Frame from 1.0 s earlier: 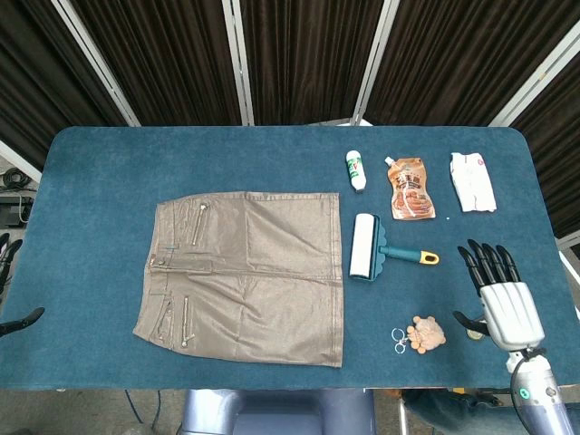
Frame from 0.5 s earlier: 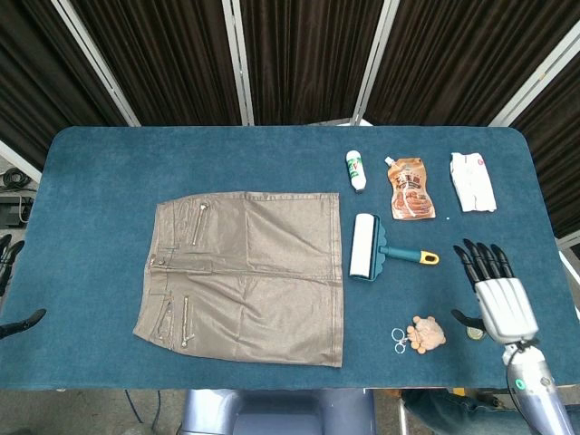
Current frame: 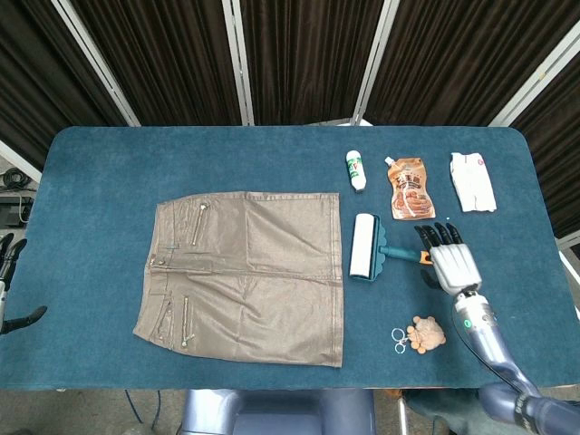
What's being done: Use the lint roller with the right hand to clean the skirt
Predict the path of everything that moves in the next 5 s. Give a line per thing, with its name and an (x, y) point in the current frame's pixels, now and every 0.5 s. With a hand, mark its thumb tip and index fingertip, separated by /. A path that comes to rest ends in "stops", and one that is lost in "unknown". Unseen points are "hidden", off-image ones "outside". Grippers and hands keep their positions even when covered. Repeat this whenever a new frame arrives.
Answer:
teal lint roller: (384, 250) (384, 250) (384, 250) (376, 244) (318, 264) (263, 300) (264, 297) (307, 262) (308, 268) (269, 305) (288, 284)
right robot hand: (421, 270)/(415, 227) (401, 266)/(391, 227) (403, 262)/(393, 236) (400, 259)/(388, 235) (344, 266)/(330, 248) (282, 292)/(271, 279) (275, 290)/(268, 277) (317, 255)/(310, 243) (318, 262)/(312, 249) (279, 297)/(272, 286) (297, 276)/(291, 265)

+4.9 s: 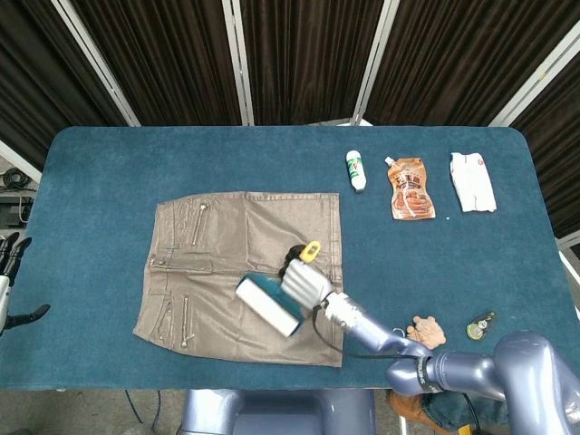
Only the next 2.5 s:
teal lint roller: (277, 293) (331, 251) (293, 288) (261, 319) (318, 280) (352, 256)
right robot hand: (285, 284)/(280, 273) (341, 245)/(336, 233) (301, 278)/(295, 267) (269, 309)/(263, 299) (328, 273)/(322, 262) (363, 252)/(358, 239)

